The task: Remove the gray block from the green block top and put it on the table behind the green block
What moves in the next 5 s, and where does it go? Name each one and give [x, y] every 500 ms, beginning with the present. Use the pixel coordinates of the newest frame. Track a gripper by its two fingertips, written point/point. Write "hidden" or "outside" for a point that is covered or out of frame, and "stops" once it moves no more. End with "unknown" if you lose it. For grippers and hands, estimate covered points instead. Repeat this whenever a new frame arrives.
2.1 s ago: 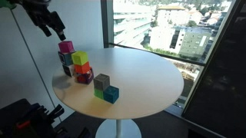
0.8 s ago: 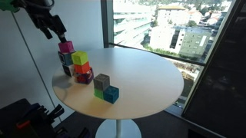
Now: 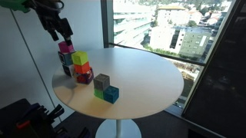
gripper: [69, 46]/[57, 41] [74, 44]/[62, 39] [78, 38]/[66, 33] [80, 35]/[68, 31] [84, 38]/[71, 35] [87, 46]/[73, 42] [92, 55]/[78, 50] [93, 58]/[80, 52] [93, 58]/[79, 53] [95, 63]/[81, 58] [102, 69]/[88, 64]

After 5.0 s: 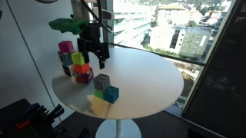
gray block: [101, 82] [101, 82] [101, 82] [101, 82] [101, 82] [103, 82] [105, 79] [107, 76] [111, 75] [113, 75] [113, 76]
gripper: [102, 69]/[88, 64] [104, 74]/[90, 69] [106, 79]/[92, 73] [108, 82]/[95, 76] [108, 84]/[95, 78] [106, 85]/[98, 81] [108, 81]/[100, 78] [110, 77]/[102, 74] [114, 77]/[106, 74] [117, 76]/[109, 74] [116, 78]/[109, 75]

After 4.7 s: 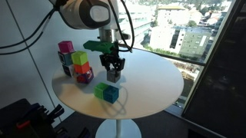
gray block: [113, 76] [112, 77] [111, 78] [110, 78] [110, 79] [109, 80] [109, 82] [109, 83] stops
gripper: [117, 77]/[109, 74] [115, 79]/[108, 76] [114, 79]/[107, 76] [113, 80]/[106, 77] [113, 80]/[106, 77] [112, 82]/[105, 79] [111, 84]/[104, 81] [110, 85]/[103, 82] [111, 86]/[104, 82] [113, 86]/[103, 82] [114, 85]/[103, 79]

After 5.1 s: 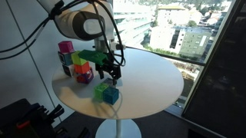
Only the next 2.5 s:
gripper: [114, 85]/[103, 79] [112, 81]/[101, 75] [107, 75]/[95, 69] [103, 67]/[90, 61] [99, 57]/[86, 52] [99, 49]/[86, 44]

